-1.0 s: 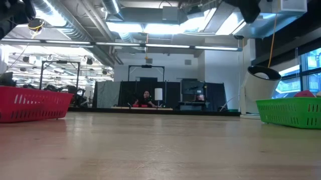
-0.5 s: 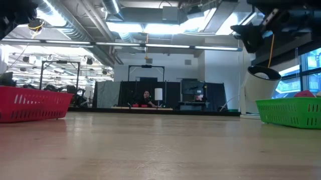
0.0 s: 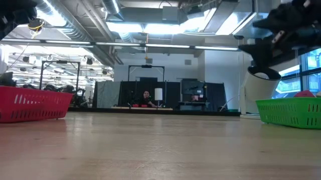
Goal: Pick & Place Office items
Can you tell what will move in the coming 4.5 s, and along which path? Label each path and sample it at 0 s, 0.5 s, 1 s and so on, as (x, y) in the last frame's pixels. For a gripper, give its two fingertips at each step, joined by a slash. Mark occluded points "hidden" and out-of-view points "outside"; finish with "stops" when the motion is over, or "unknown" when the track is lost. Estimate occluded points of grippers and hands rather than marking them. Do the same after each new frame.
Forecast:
robot's left gripper: (36, 3)/outside outside (51, 6)/outside (73, 30)/(76, 13) (99, 31)/(97, 16) (91, 51)/(85, 35) (90, 53)/(83, 41) (88, 59)/(81, 49) stops
robot's right gripper: (252, 24)/(238, 46) (248, 63)/(243, 79) (248, 72)/(244, 86) stops

